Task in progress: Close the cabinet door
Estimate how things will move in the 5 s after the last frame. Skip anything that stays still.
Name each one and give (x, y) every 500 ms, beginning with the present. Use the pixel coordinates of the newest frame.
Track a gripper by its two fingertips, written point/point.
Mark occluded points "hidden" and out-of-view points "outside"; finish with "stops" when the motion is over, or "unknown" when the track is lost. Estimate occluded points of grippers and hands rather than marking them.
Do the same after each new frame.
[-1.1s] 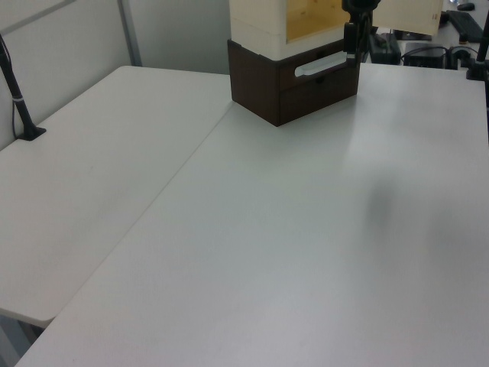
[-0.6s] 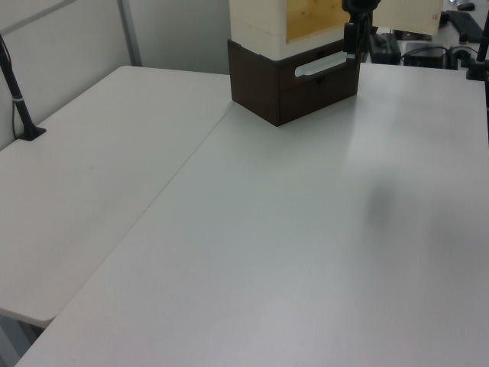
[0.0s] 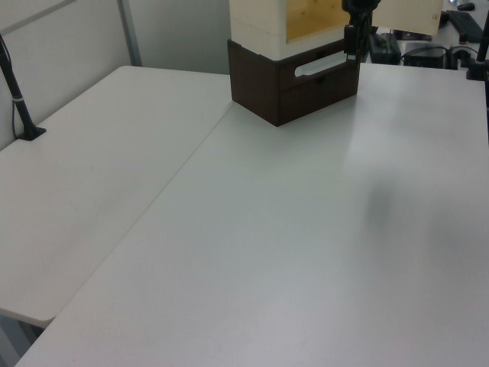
cream cabinet door: (396, 14) (396, 14) (396, 14) (396, 14) (396, 14) (396, 14) (396, 14) (395, 15) (363, 18) (326, 17) (318, 16)
gripper: (361, 55)/(353, 69) (358, 65)/(357, 66) (361, 35)/(361, 35) outside outside outside outside outside outside outside outside

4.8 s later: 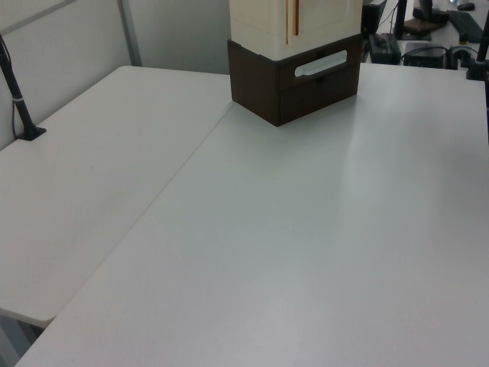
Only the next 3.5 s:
gripper: outside outside outside outside outside (325, 35)/(325, 35) (337, 65)/(337, 65) (349, 68)/(345, 78)

